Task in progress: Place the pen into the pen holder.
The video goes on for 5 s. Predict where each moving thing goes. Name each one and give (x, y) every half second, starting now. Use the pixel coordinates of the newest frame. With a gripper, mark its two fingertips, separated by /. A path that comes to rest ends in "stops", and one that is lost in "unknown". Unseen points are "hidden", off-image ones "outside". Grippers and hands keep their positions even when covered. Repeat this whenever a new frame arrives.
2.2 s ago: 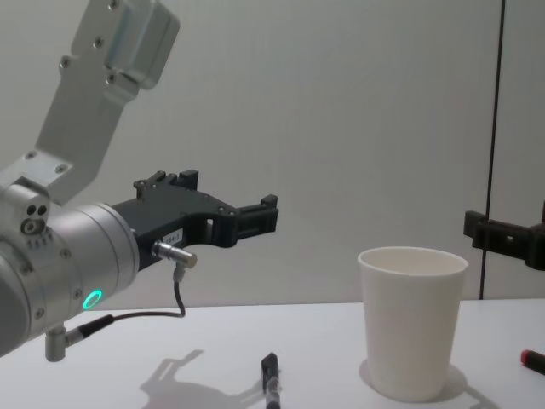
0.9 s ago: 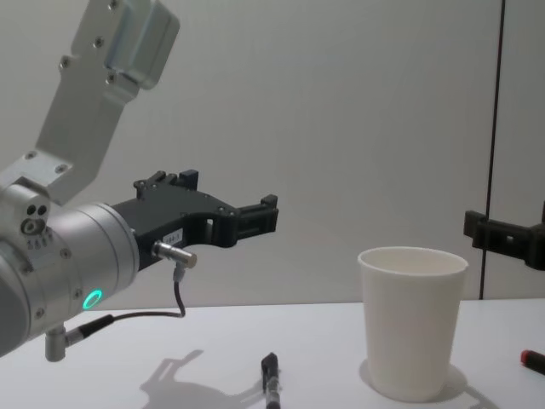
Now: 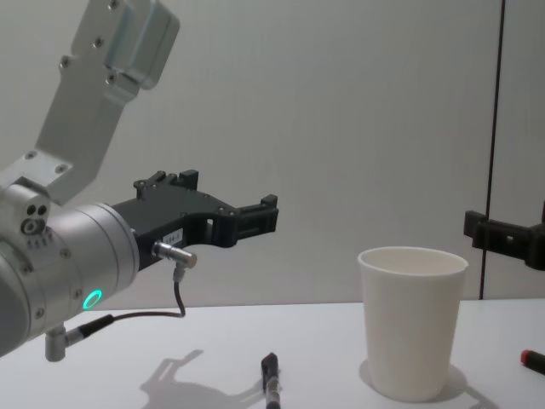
right gripper: (471, 224)/(543, 210) (471, 224)/(543, 210) (483, 208)/(543, 198) (495, 191)/(543, 185) (504, 178)/(543, 175) outside outside outside outside (540, 375)/(543, 362) (538, 380)/(543, 367)

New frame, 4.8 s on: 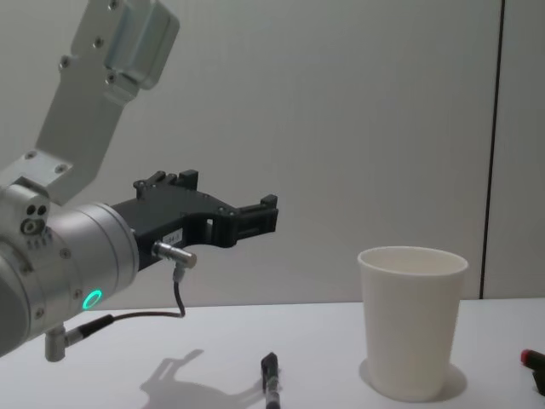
right gripper: (539, 380)/(543, 366) (536, 381)/(543, 367) (537, 381)/(543, 367) (540, 379)/(543, 367) (542, 378)/(543, 366) (543, 377)/(543, 366) (543, 377)/(543, 366) outside outside outside (543, 371)/(543, 362)

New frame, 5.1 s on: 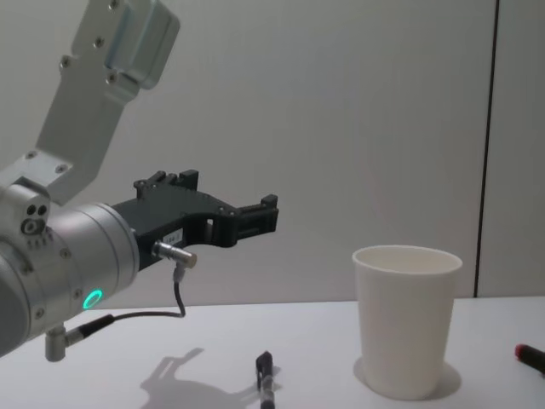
black marker with red ends: (538, 361) (535, 291) (518, 198) (500, 106) (481, 45) (471, 93) (444, 137) (423, 143) (407, 171) (400, 198) (394, 224)
right gripper: (543, 371)/(543, 362) (514, 285)/(530, 277) (488, 182)/(504, 173) (462, 81)/(479, 72) (443, 19)/(460, 10) (427, 66)/(445, 57) (399, 111)/(417, 100) (379, 116)/(398, 105) (365, 143)/(383, 133) (358, 169)/(376, 159) (352, 195)/(370, 184)

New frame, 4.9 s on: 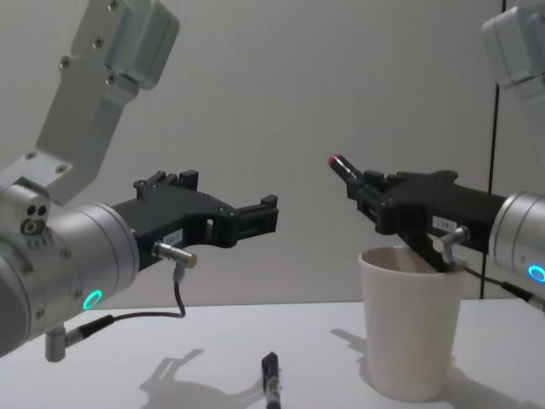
black marker with red ends: (394, 219) (395, 242) (406, 261) (407, 289) (404, 293) stops
white paper cup: (411, 322) (415, 322) (427, 324) (426, 325) (421, 324) stops
left gripper: (191, 181)/(271, 210) (191, 181)/(271, 210) (191, 181)/(271, 210) (191, 181)/(271, 210) (191, 181)/(271, 210) (191, 181)/(271, 210) (191, 181)/(271, 210) (191, 181)/(271, 210) (194, 193)/(276, 222) (200, 217)/(285, 246) (206, 257)/(294, 289)
right gripper: (353, 190)/(370, 180) (353, 212)/(371, 202) (362, 225)/(389, 213) (362, 225)/(427, 205) (384, 200)/(446, 176) (468, 141)/(526, 127) (514, 107)/(543, 100) (525, 136)/(543, 130) (528, 182)/(543, 174) (531, 204)/(543, 196) (531, 207)/(543, 199)

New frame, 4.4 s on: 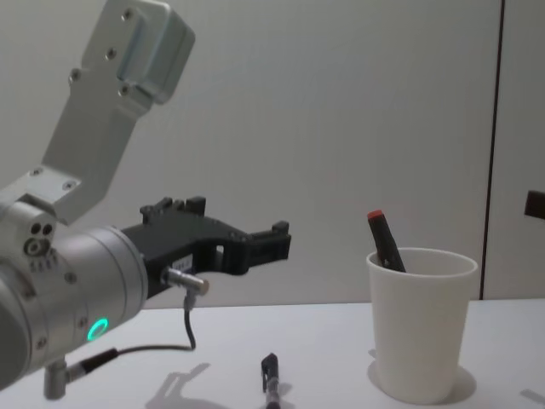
left gripper: (198, 209)/(283, 238) (204, 249)/(292, 280) (210, 289)/(302, 323) (220, 320)/(313, 358) (224, 344)/(316, 385) (227, 363)/(321, 400) (224, 376)/(318, 407) (221, 394)/(315, 407) (222, 403)/(312, 407) (234, 407)/(301, 407) (251, 407)/(283, 407)

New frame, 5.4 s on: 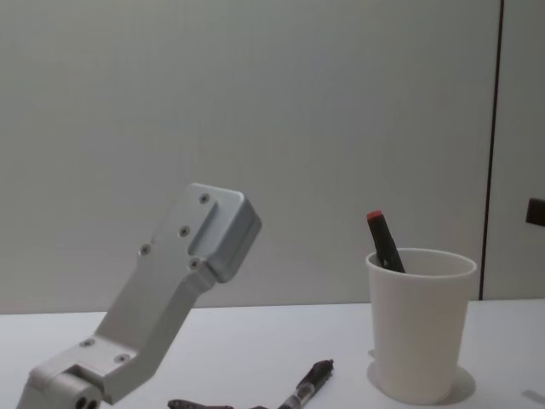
black ballpoint pen: (296, 399) (292, 397) (268, 365) (226, 269) (201, 159) (206, 95) (246, 94) (298, 116) (323, 129) (333, 135) (336, 136)
left gripper: (261, 407)/(273, 407) (257, 407)/(269, 407) (237, 380)/(250, 384) (198, 288)/(214, 294) (176, 181)/(192, 187) (181, 120)/(198, 125) (217, 119)/(234, 125) (263, 139)/(279, 148) (285, 151)/(301, 162) (293, 157)/(310, 168) (295, 158)/(312, 170)
right gripper: (531, 211)/(543, 203) (531, 211)/(543, 203) (531, 211)/(543, 203) (531, 211)/(543, 203) (531, 211)/(543, 203) (530, 210)/(543, 202) (516, 170)/(543, 176) (486, 78)/(518, 107) (471, 26)/(494, 69) (469, 30)/(489, 78) (465, 90)/(492, 136)

